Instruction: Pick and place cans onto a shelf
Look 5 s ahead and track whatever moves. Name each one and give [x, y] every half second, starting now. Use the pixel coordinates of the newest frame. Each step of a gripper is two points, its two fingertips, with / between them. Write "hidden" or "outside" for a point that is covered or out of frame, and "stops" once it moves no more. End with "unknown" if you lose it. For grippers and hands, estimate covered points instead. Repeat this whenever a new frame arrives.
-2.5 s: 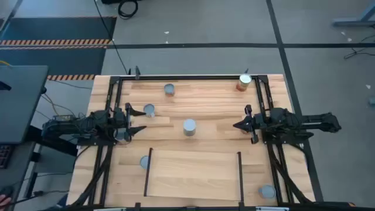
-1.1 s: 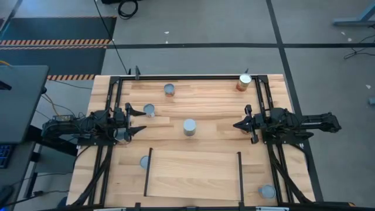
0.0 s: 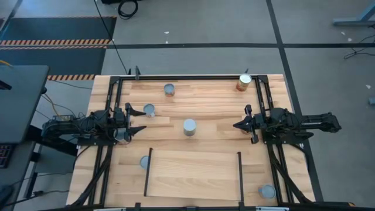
robot's left gripper: [146, 114]/[147, 126] [146, 114]/[147, 126] [147, 116]/[147, 124] [140, 94]/[149, 100] [146, 101]/[156, 103] [144, 103]/[154, 106] [147, 104]/[157, 107] [144, 107]/[154, 110] [144, 106]/[153, 109] [140, 108]/[152, 112] [139, 112]/[149, 117]

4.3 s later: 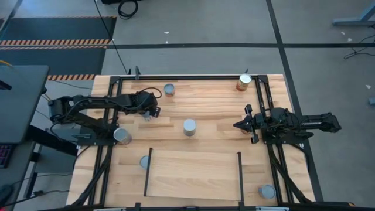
short can with grey lid: [148, 114] hidden hidden [168, 127] [181, 153] [185, 163] [187, 163] [189, 162] stops
robot's left gripper: [143, 106]/[154, 109] [139, 113]/[150, 117] [142, 116]/[150, 120] [161, 119]/[167, 128] [180, 148]/[183, 161] [181, 155]/[183, 168] [187, 157]/[189, 170] [191, 153]/[194, 170] [195, 149]/[198, 167] [190, 130]/[194, 149] [169, 114]/[177, 127]
robot's right gripper: [233, 125]/[233, 124] [233, 125]/[233, 124] [233, 125]/[233, 124] [233, 124]/[233, 124] [233, 124]/[233, 123] [233, 124]/[233, 124] [233, 124]/[233, 124] [233, 124]/[233, 123] [233, 124]/[233, 123] [233, 122]/[233, 122] [238, 115]/[238, 114]

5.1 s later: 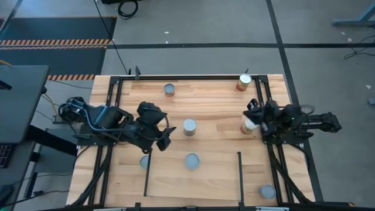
robot's left gripper: [166, 115]/[175, 127] [173, 116]/[181, 128] [158, 123]/[164, 137] [156, 137]/[161, 153] [156, 136]/[161, 152] [159, 124]/[167, 138] stops
robot's right gripper: [243, 112]/[243, 111] [244, 109]/[244, 109] [231, 152]/[231, 152] [259, 198]/[259, 197] [272, 200]/[272, 195] [270, 202]/[267, 185] [272, 204]/[268, 185] [272, 201]/[269, 182] [271, 201]/[268, 183] stops

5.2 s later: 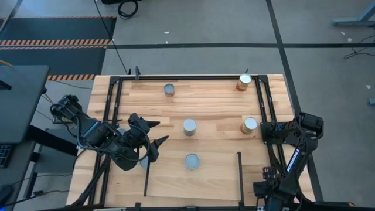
short pink can with grey lid: hidden hidden [223, 178] [217, 173] [216, 176] [203, 183] [196, 186] [195, 186] [194, 186] [191, 184] [189, 183]
robot's left gripper: [160, 123]/[168, 136] [160, 122]/[169, 134] [160, 122]/[169, 134] [162, 124]/[171, 136] [163, 127]/[172, 139] [168, 141]/[175, 154] [172, 163]/[176, 178] [182, 164]/[184, 178] [182, 163]/[183, 176] [177, 166]/[178, 180] [178, 170]/[180, 184]
robot's right gripper: [270, 196]/[268, 181] [269, 201]/[266, 185] [225, 183]/[222, 168] [223, 181]/[219, 164] [229, 176]/[224, 159] [214, 179]/[211, 162] [205, 181]/[204, 164] [207, 182]/[207, 165] [203, 184]/[204, 166] [198, 183]/[199, 165] [202, 179]/[203, 162]

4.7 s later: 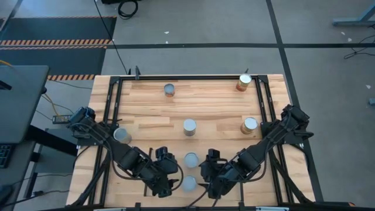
tall can with orange label: [249, 125] [249, 125] [249, 125] [249, 125] hidden hidden [244, 127] [231, 131] [218, 135] [212, 148] [214, 165]
robot's left gripper: [176, 166]/[178, 180] [179, 170]/[180, 184] [177, 166]/[179, 180] [170, 145]/[174, 158] [166, 136]/[169, 151] [171, 109]/[178, 121] [173, 100]/[180, 112] [171, 113]/[176, 126] [167, 123]/[171, 137] [164, 134]/[167, 148] [163, 136]/[166, 151]
robot's right gripper: [199, 184]/[200, 166] [200, 177]/[200, 160] [201, 181]/[201, 164] [221, 142]/[227, 126] [240, 126]/[251, 114] [238, 123]/[251, 116] [242, 127]/[255, 122] [241, 126]/[251, 122] [220, 122]/[230, 114] [216, 163]/[220, 149] [214, 169]/[220, 155]

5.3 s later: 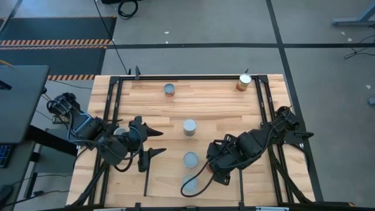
robot's left gripper: [163, 134]/[166, 148] [163, 133]/[166, 147] [163, 132]/[166, 147] [163, 131]/[166, 146] [163, 131]/[166, 145] [162, 129]/[166, 143] [161, 128]/[166, 142] [162, 125]/[167, 139] [165, 111]/[172, 123] [167, 85]/[177, 93] [161, 68]/[172, 75]
robot's right gripper: [215, 169]/[220, 154] [211, 168]/[215, 151] [216, 156]/[220, 138] [226, 147]/[233, 132] [221, 164]/[226, 148] [208, 165]/[210, 148] [210, 161]/[212, 144] [209, 158]/[210, 140] [230, 104]/[241, 94] [239, 79]/[254, 77] [239, 80]/[252, 80]

